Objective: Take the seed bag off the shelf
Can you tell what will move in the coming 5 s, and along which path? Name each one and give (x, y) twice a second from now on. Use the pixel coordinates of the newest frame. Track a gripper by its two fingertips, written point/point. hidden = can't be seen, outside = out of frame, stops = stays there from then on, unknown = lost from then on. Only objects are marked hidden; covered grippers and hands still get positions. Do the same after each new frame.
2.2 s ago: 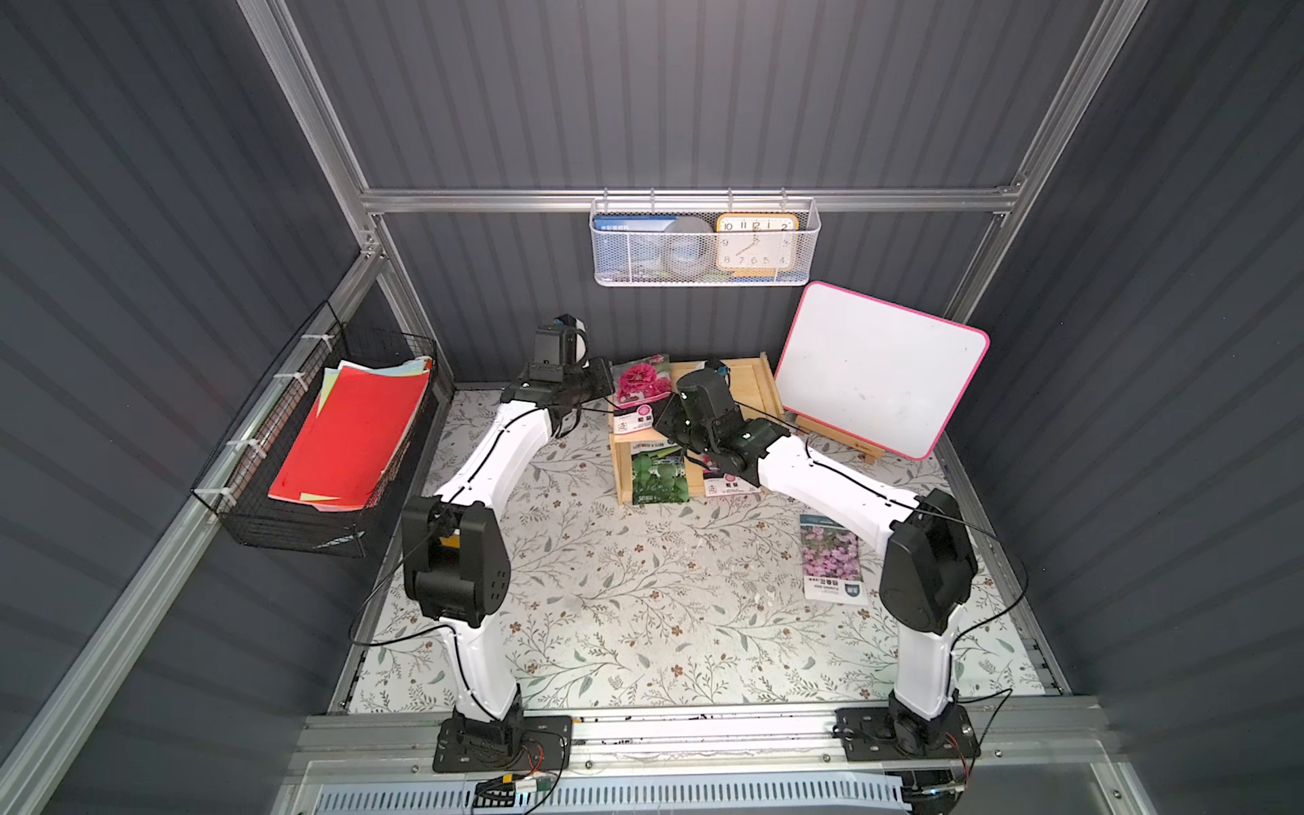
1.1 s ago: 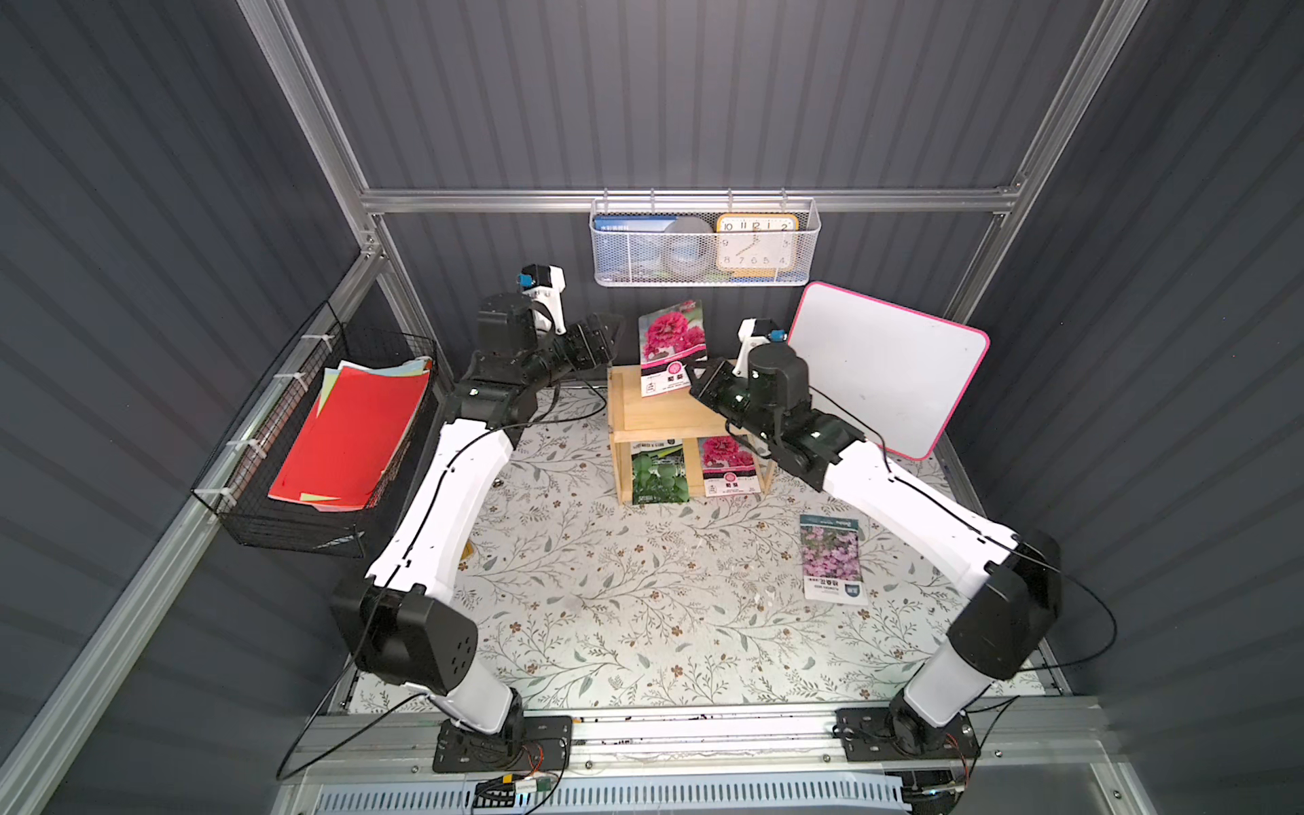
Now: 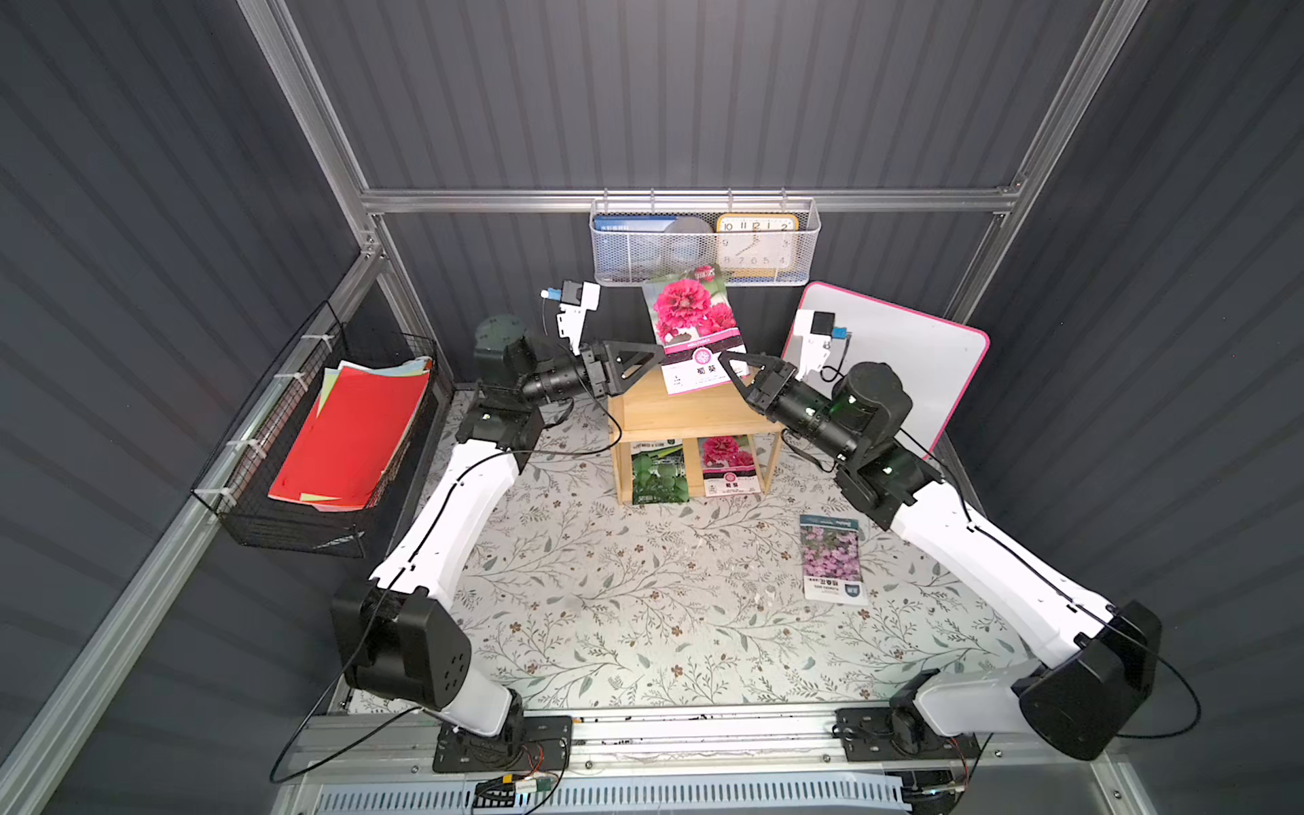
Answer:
pink flower seed bag: (695, 328) (693, 345) (695, 356) (714, 411) (656, 525) (628, 556) (603, 569) (595, 575) (594, 580) (591, 587) (593, 599)
robot's left gripper: (654, 353)/(669, 360) (658, 356)/(672, 363) (666, 361)/(678, 366) (640, 354)/(664, 354) (580, 349)/(615, 342) (583, 389)/(618, 380) (574, 398)/(611, 389) (572, 405)/(609, 396) stops
robot's right gripper: (720, 356)/(721, 357) (717, 374)/(718, 375) (713, 378)/(714, 379) (746, 437)/(747, 437) (680, 544)/(683, 544) (642, 580)/(644, 581) (617, 596)/(618, 597) (603, 594)/(604, 595) (604, 600)/(604, 602) (599, 598)/(606, 618) (594, 603)/(611, 647)

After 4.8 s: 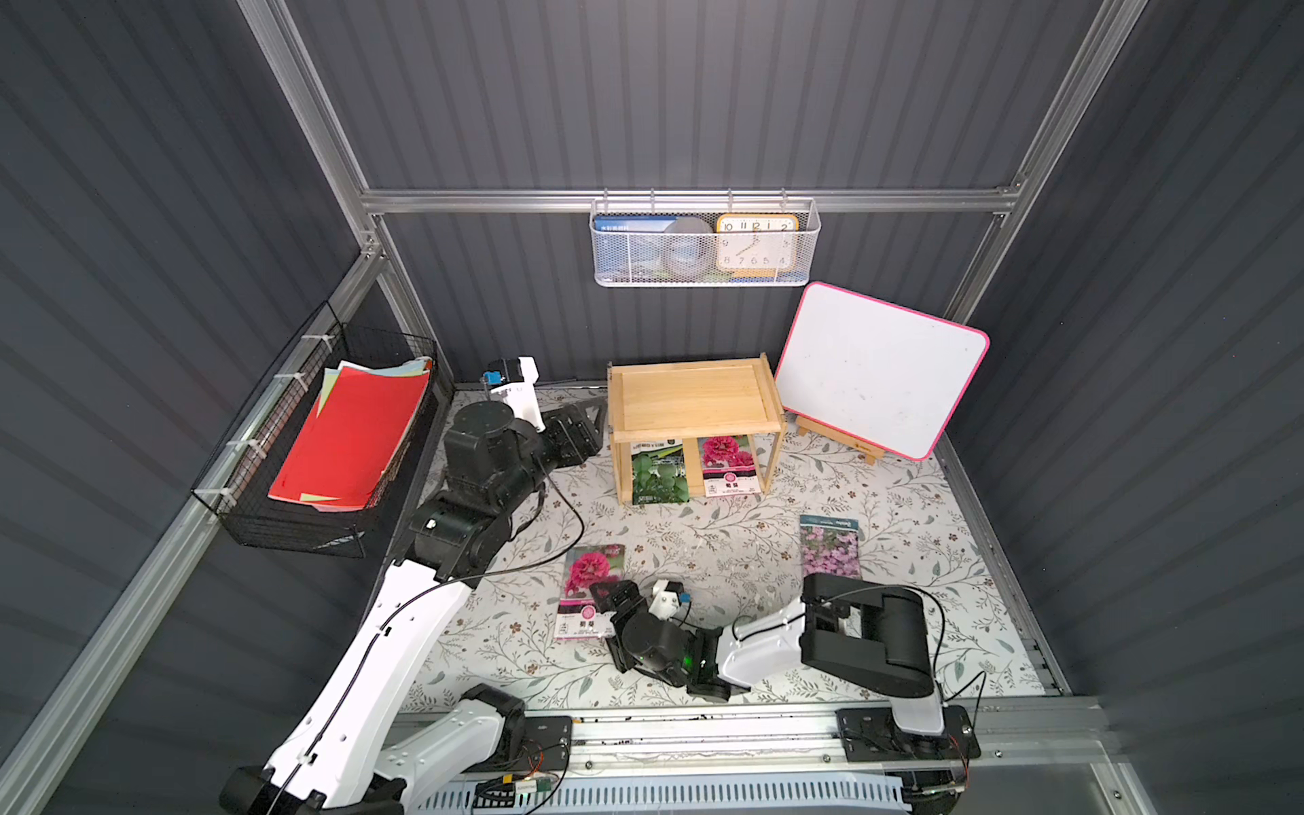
pink flower seed bag: (589, 591) (599, 611) (589, 593) (597, 593) (605, 599) (593, 591) (594, 587) (603, 589) (611, 601) stops
robot's left gripper: (571, 410)/(608, 401) (573, 414)/(609, 405) (572, 414)/(609, 405) (574, 415)/(612, 407) (572, 418)/(611, 409) (577, 421)/(616, 413) (594, 469)/(625, 461) (585, 477)/(617, 466) stops
robot's right gripper: (590, 588)/(603, 630) (597, 610)/(616, 656) (591, 587)/(604, 634) (598, 589)/(615, 637) (605, 594)/(626, 643) (585, 587)/(605, 637) (589, 587)/(613, 633) (596, 587)/(631, 628) (603, 608)/(645, 643) (603, 616)/(651, 642) (604, 618)/(657, 629)

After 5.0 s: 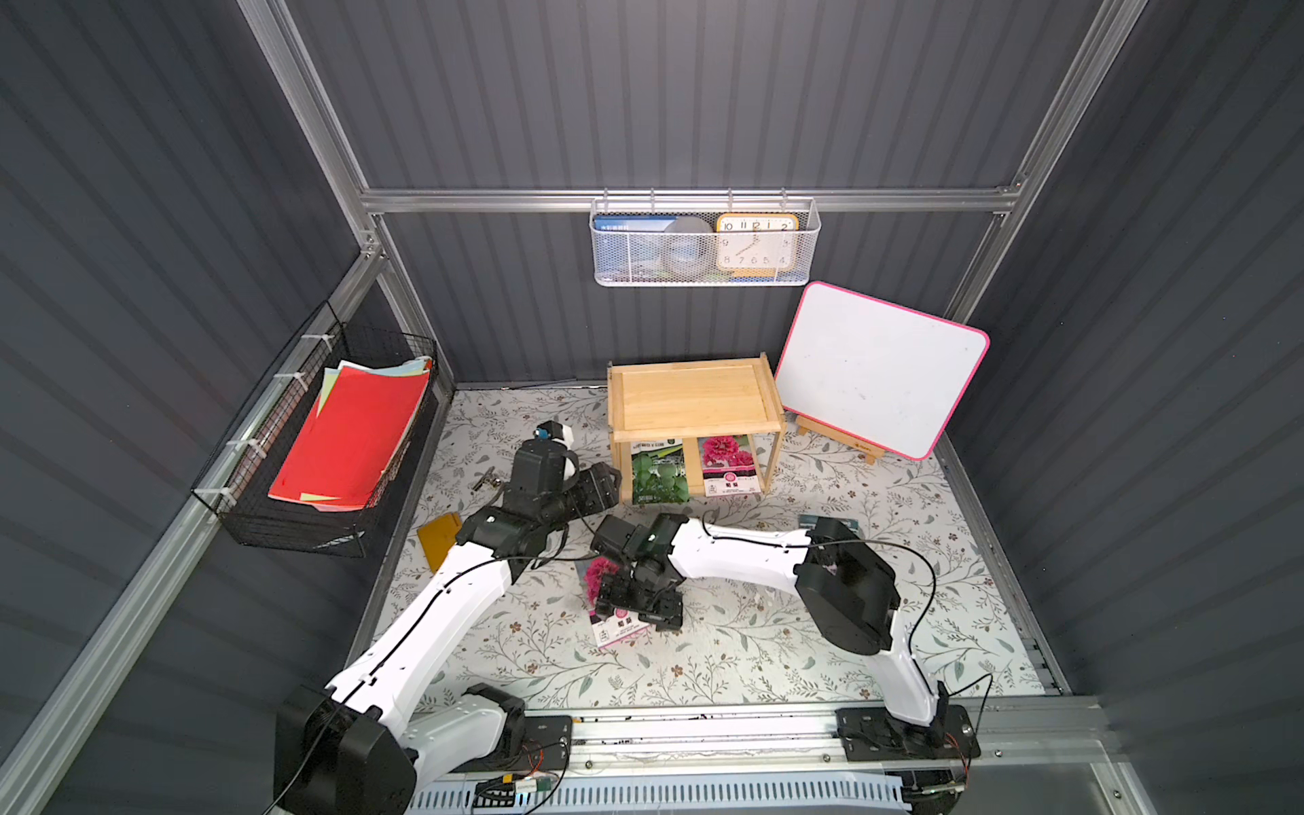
pink flower seed bag: (611, 599) (619, 599) (624, 601) (631, 605) (617, 598) (604, 592) (601, 589) (611, 591) (591, 577) stops
robot's left gripper: (586, 483)/(619, 473) (586, 482)/(619, 472) (586, 482)/(619, 472) (588, 477)/(621, 465) (587, 514)/(619, 498) (595, 538)/(625, 519) (600, 556)/(626, 536) (580, 557)/(605, 533) (573, 578)/(595, 549) (572, 568)/(593, 539) (535, 493)/(568, 462)
robot's right gripper: (604, 618)/(657, 629) (616, 634)/(668, 619) (634, 637)/(680, 607) (637, 646)/(683, 620) (614, 627)/(660, 628) (605, 594)/(639, 616) (608, 583)/(637, 613) (623, 579)/(648, 609) (625, 590)/(629, 596) (612, 580)/(631, 608) (665, 567)/(715, 566)

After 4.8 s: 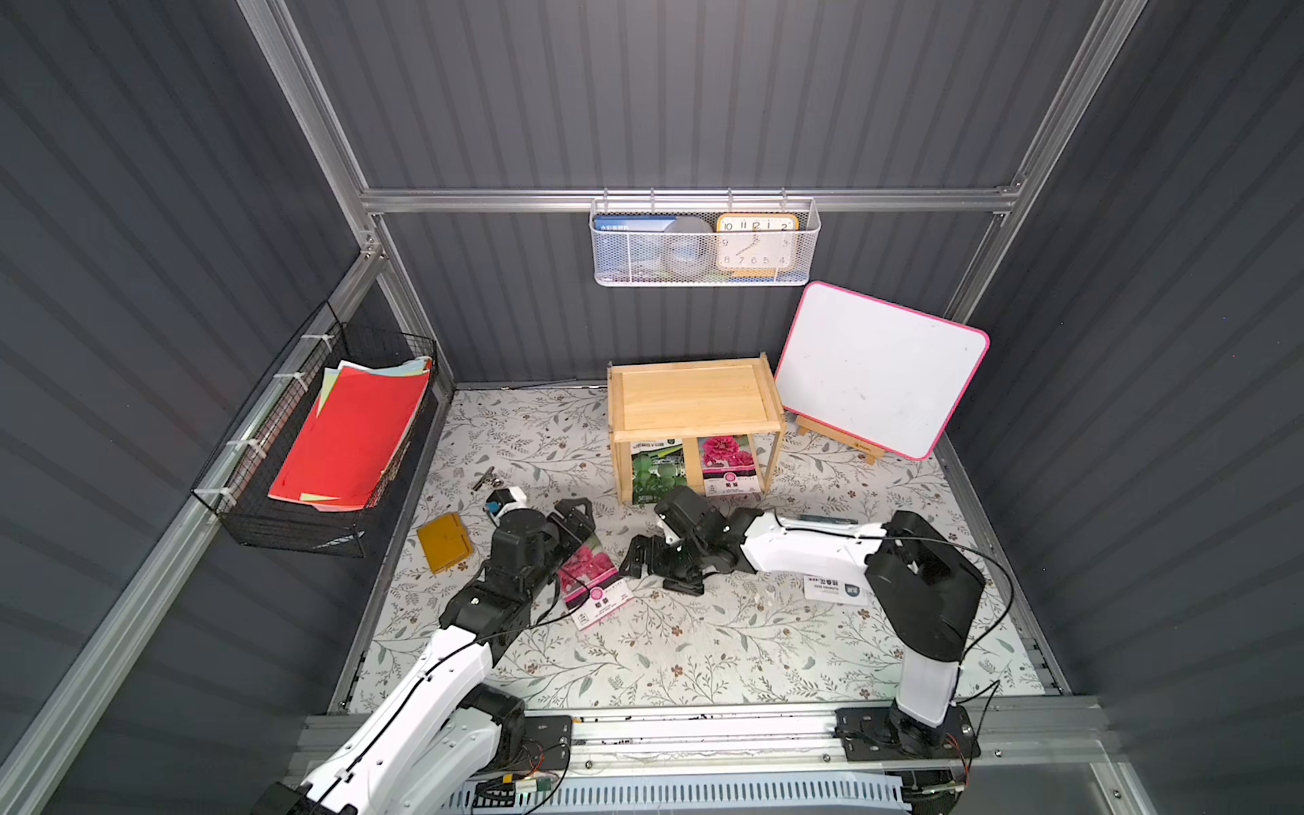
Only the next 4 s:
robot's left gripper: (561, 527)/(586, 500) (480, 464)/(519, 426) (446, 504)/(492, 466) (449, 489)/(495, 463) (472, 447)/(521, 433) stops
robot's right gripper: (621, 572)/(664, 586) (743, 534)/(795, 535) (860, 501)/(916, 518) (852, 501)/(904, 514) (847, 478)/(896, 488) stops

